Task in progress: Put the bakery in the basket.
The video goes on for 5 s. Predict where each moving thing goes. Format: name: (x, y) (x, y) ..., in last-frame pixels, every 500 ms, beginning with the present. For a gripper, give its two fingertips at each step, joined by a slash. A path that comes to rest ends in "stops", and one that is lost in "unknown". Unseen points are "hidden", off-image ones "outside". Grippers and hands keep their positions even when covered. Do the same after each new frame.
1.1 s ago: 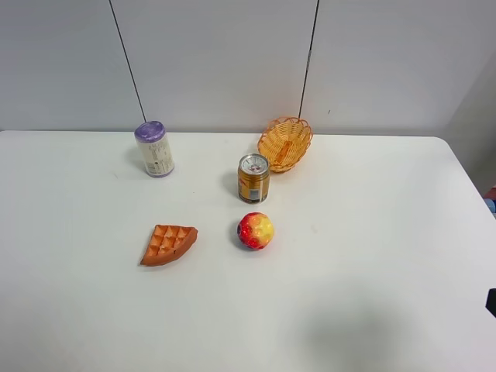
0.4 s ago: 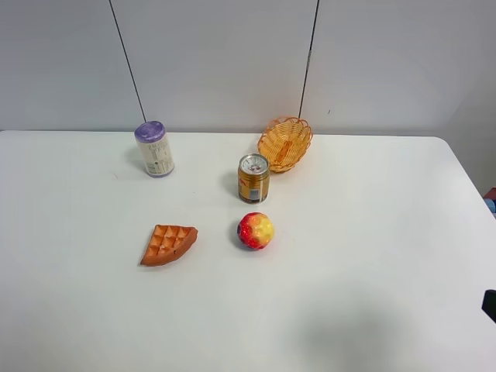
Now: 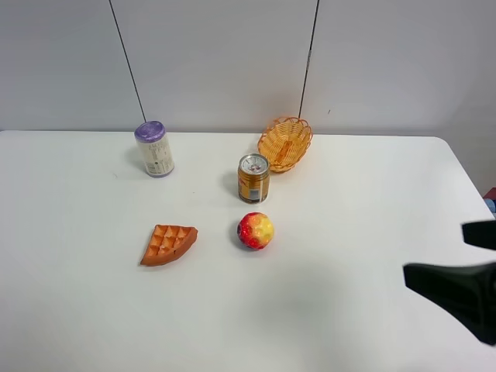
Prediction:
brown waffle wedge: (167, 244) (167, 244) (167, 244) (167, 244) (167, 244) (162, 231) (136, 164) (272, 67) (286, 117) (280, 133) (277, 143)
black robot gripper: (405, 275)/(463, 233) (261, 201)/(291, 176) (188, 250)/(176, 227) (166, 249)/(154, 230) (168, 263)/(156, 246) (164, 254)/(155, 236) (128, 190)/(126, 167) (261, 89)/(252, 74) (270, 133)/(276, 117) (268, 148)/(271, 131) (281, 140)/(268, 122)

